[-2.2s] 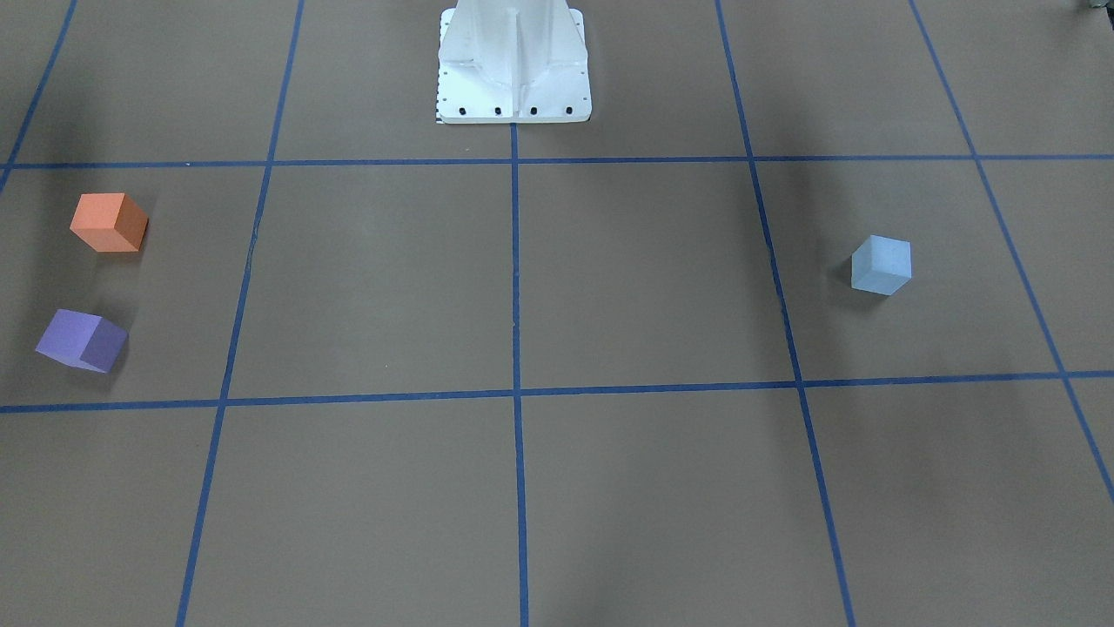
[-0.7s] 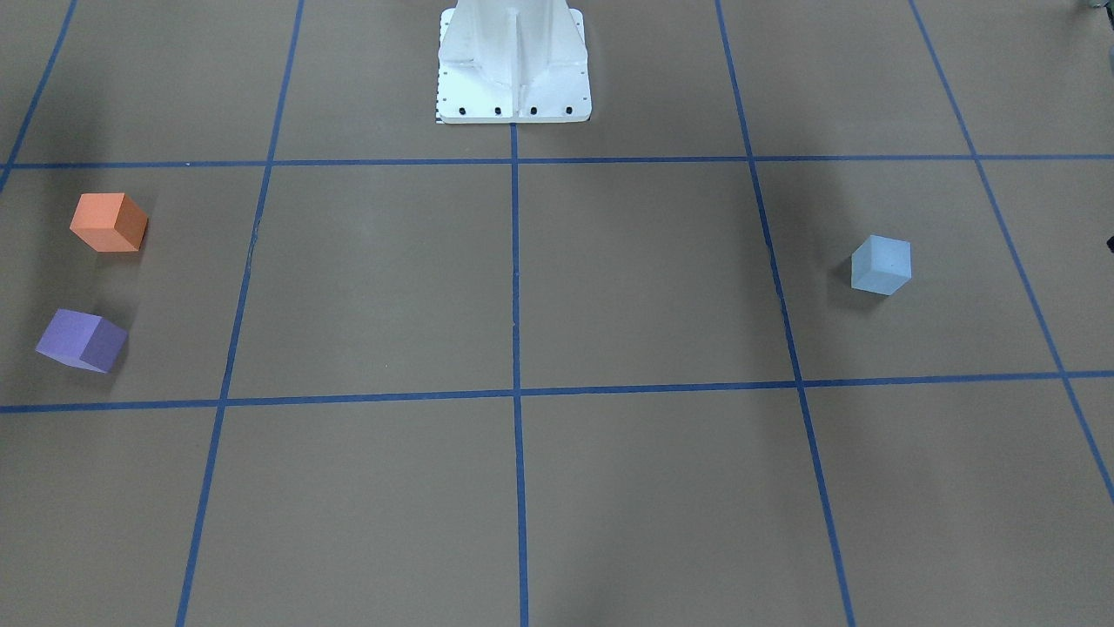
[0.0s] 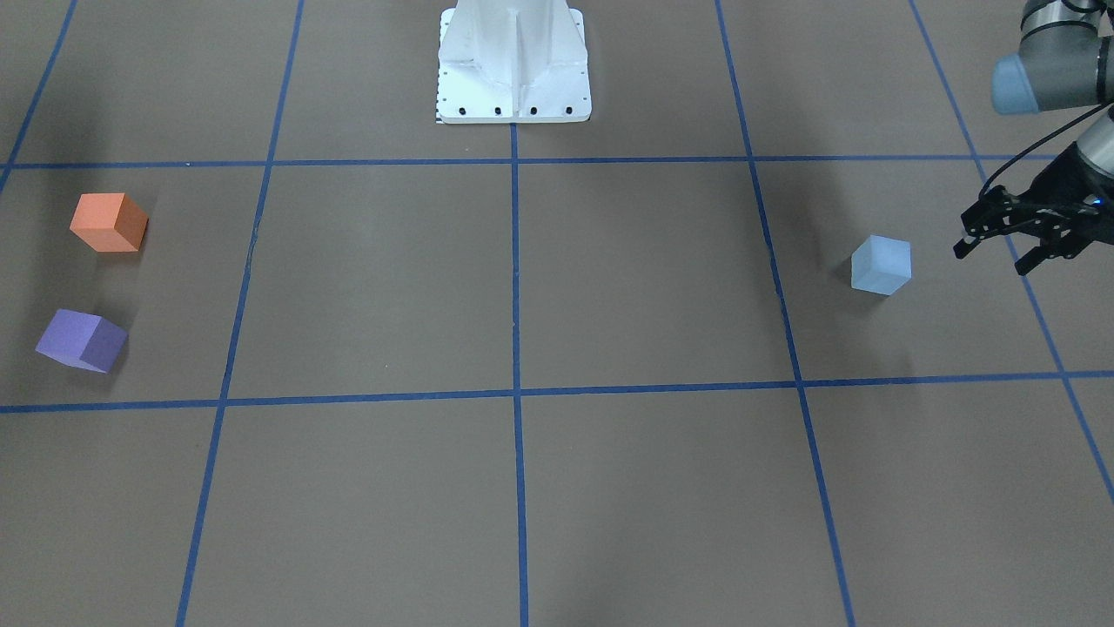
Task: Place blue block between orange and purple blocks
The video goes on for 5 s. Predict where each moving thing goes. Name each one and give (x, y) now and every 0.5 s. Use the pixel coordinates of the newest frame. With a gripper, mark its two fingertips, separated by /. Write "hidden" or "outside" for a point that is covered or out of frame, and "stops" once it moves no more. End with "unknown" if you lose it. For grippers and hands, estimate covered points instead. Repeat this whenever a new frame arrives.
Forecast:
light blue block: (881, 265) (879, 266) (877, 267) (864, 268) (744, 265) (624, 262) (540, 266) (526, 269) stops
robot's left gripper: (1013, 272)/(955, 256) (931, 273)/(874, 256) (909, 271)/(853, 256) (886, 273)/(850, 263) (820, 275)/(782, 267) (644, 262)/(606, 258) (544, 269)/(508, 268) (546, 265)/(489, 266) (581, 263)/(513, 258) (721, 271)/(646, 259) (853, 253)/(780, 250)
robot's right gripper: outside outside outside outside outside outside outside outside outside (30, 147)/outside (317, 175)/(256, 220)

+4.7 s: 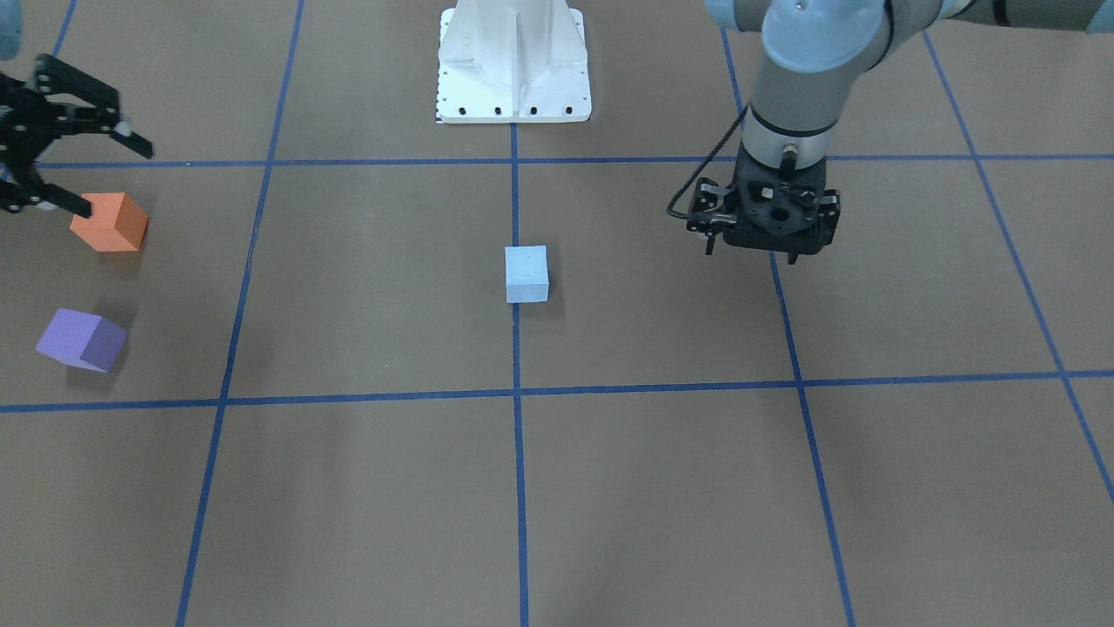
light blue block: (526, 273) (526, 273) (526, 273) (526, 273) (526, 273) (526, 275) (463, 272) (347, 267) (229, 263) (106, 263) (62, 266)
robot's left gripper: (784, 263)/(709, 253) (904, 250)/(831, 248) (1079, 229)/(999, 222) outside outside outside outside outside outside stops
robot's right gripper: (152, 157)/(94, 211) (416, 179)/(353, 216) (510, 204)/(446, 224) (551, 241)/(488, 253) (558, 258)/(498, 266) (552, 277)/(497, 282) (545, 280)/(508, 284) (452, 268)/(410, 276) (229, 265)/(182, 276) (101, 261)/(55, 268) (94, 281)/(54, 285)

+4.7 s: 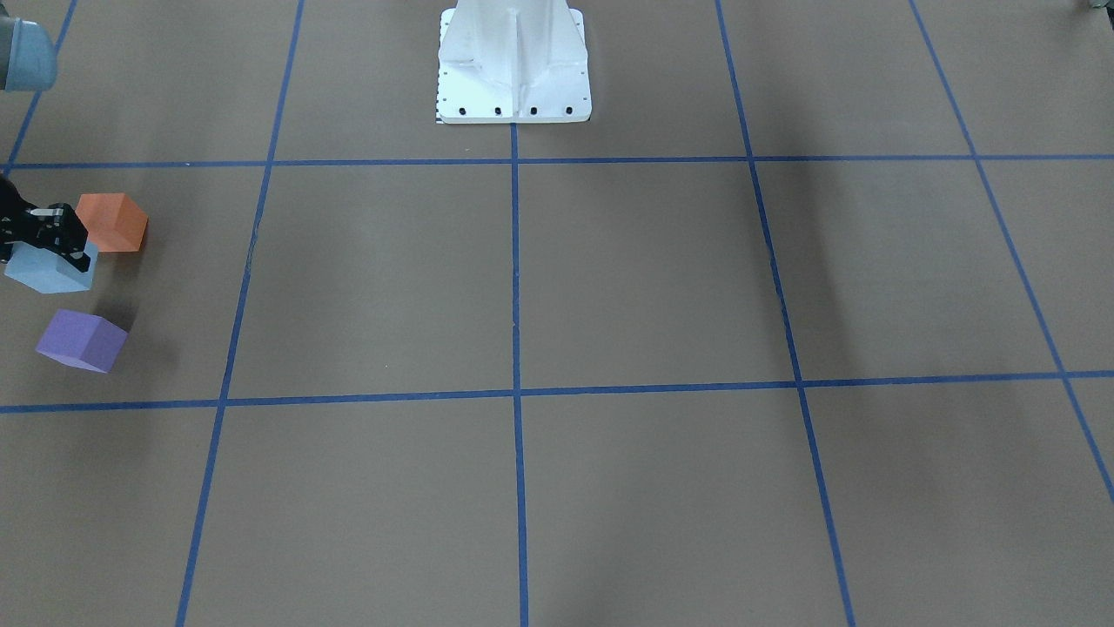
light blue block: (50, 263) (72, 269) (94, 274) (101, 276) stops
robot's right gripper: (88, 270)/(45, 275) (111, 285)/(72, 288) (128, 284)/(88, 287) (132, 279)/(67, 286) (37, 273)/outside outside outside stops

